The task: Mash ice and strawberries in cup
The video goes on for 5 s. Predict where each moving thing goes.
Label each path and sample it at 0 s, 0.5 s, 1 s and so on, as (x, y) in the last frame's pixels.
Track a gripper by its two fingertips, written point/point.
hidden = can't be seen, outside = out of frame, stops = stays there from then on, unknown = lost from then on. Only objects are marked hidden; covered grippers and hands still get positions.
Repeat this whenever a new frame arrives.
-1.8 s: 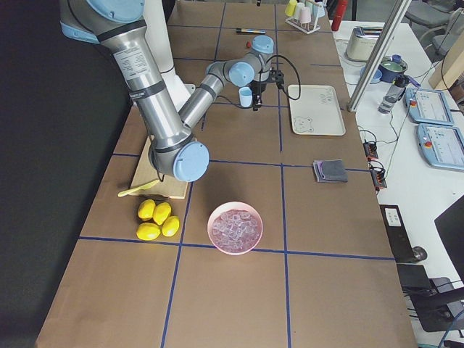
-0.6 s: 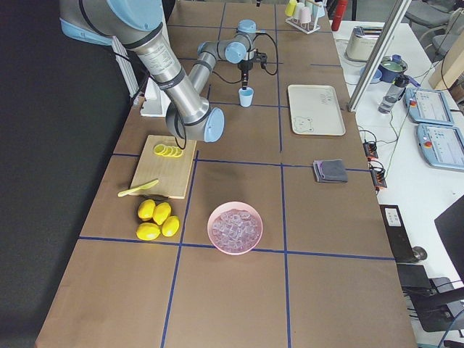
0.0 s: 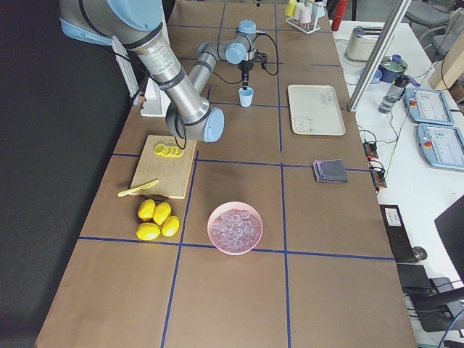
robot's left gripper: (259, 1)/(257, 7) (260, 1)/(257, 7) (260, 1)/(257, 7) (260, 8)/(258, 15) (256, 27)/(257, 33) (250, 38)/(251, 45) (248, 39)/(249, 46) (247, 41)/(248, 48) stops
robot's right gripper: (244, 87)/(244, 90) (244, 86)/(244, 91) (246, 78)/(246, 90) (255, 82)/(257, 94) (263, 109)/(270, 123) (270, 139)/(278, 156) (273, 146)/(281, 164) stops

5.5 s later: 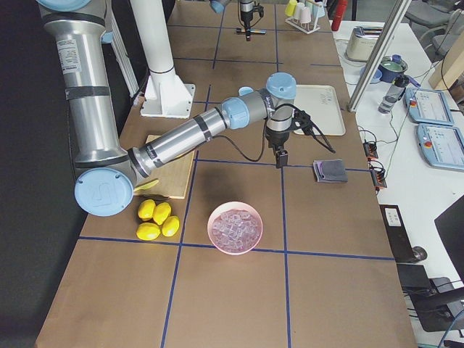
red strawberry: (248, 38) (247, 48) (246, 59) (245, 74) (246, 82) (246, 86) (247, 88) hidden hidden hidden hidden
robot's left gripper: (247, 39)/(248, 42) (251, 43)/(252, 46) (245, 61)/(245, 65) (245, 77)/(245, 80) (244, 85)/(245, 88) (245, 87)/(245, 90) (246, 85)/(247, 90) (249, 75)/(251, 84) (258, 51)/(256, 60) (259, 27)/(256, 35) (257, 9)/(254, 17)
robot's right gripper: (271, 149)/(279, 167) (270, 166)/(278, 187) (272, 184)/(280, 207) (273, 184)/(281, 207) (274, 184)/(281, 207) (274, 183)/(282, 206) (274, 183)/(282, 207) (275, 184)/(282, 207) (273, 194)/(279, 218) (275, 196)/(282, 221) (267, 212)/(272, 238)

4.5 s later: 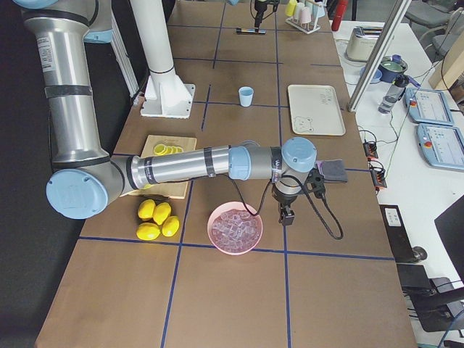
robot's left gripper: (259, 26)/(256, 34) (257, 9)/(254, 17) (254, 11)/(251, 18) (253, 18)/(253, 25) (257, 25)/(257, 31) (257, 27)/(258, 34) (258, 28)/(258, 35) (258, 29)/(258, 35) stops
robot's right gripper: (275, 197)/(281, 221) (267, 214)/(271, 239) (266, 219)/(269, 245) (269, 217)/(270, 243) stops

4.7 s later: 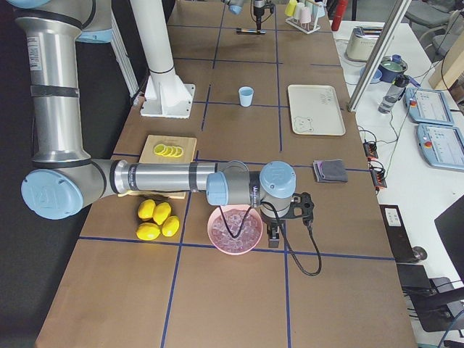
metal muddler with black tip: (251, 31) (251, 31) (251, 31) (258, 28) (269, 24) (279, 20) (276, 28) (266, 43) (255, 57) stops
robot's left gripper: (257, 30)/(258, 35) (257, 33)/(257, 35) (257, 33)/(257, 35) (265, 27)/(264, 29) (279, 14)/(279, 16) (290, 8)/(289, 10) (285, 25)/(284, 26) (271, 39)/(268, 39) (263, 51)/(260, 51) (261, 55)/(258, 56) (262, 51)/(259, 53)
robot's right gripper: (271, 215)/(272, 242) (271, 216)/(272, 242) (271, 216)/(272, 242) (271, 215)/(272, 241) (270, 212)/(272, 238) (268, 208)/(271, 234) (260, 205)/(263, 231) (258, 207)/(260, 233) stops

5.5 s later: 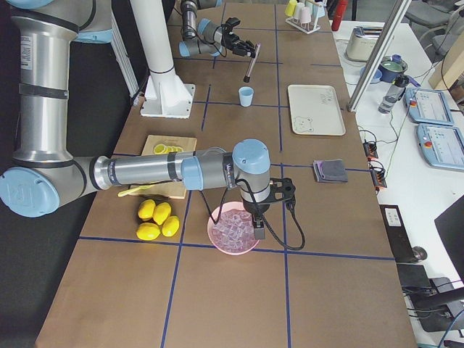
metal muddler with black tip: (252, 63) (253, 67) (254, 71) (255, 75) (255, 79) (255, 79) (255, 80) (255, 80) (261, 70) (268, 59) (273, 50)
robot's left gripper: (258, 55)/(256, 57) (259, 61)/(257, 63) (260, 63)/(257, 66) (261, 68)/(258, 70) (261, 71)/(259, 74) (261, 72)/(259, 75) (261, 73)/(259, 75) (261, 72)/(258, 74) (262, 63)/(260, 65) (268, 48)/(266, 49) (286, 41)/(284, 42)

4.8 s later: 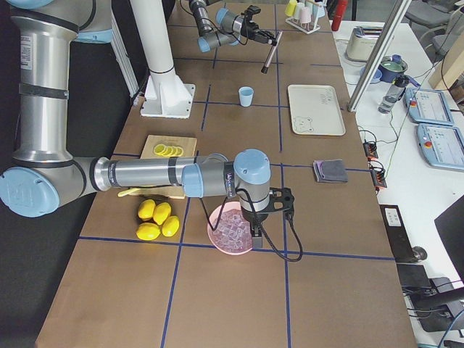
metal muddler with black tip: (272, 52) (276, 47) (280, 41) (272, 37) (261, 33) (250, 29) stops
robot's left gripper: (278, 44)/(276, 45) (293, 39)/(291, 40) (291, 41)/(291, 42) (278, 33)/(278, 34) (261, 31)/(261, 33) (256, 31)/(256, 33) stops
robot's right gripper: (256, 219)/(258, 244) (257, 218)/(258, 244) (259, 218)/(260, 243) (260, 216)/(262, 241) (260, 216)/(263, 241) stops

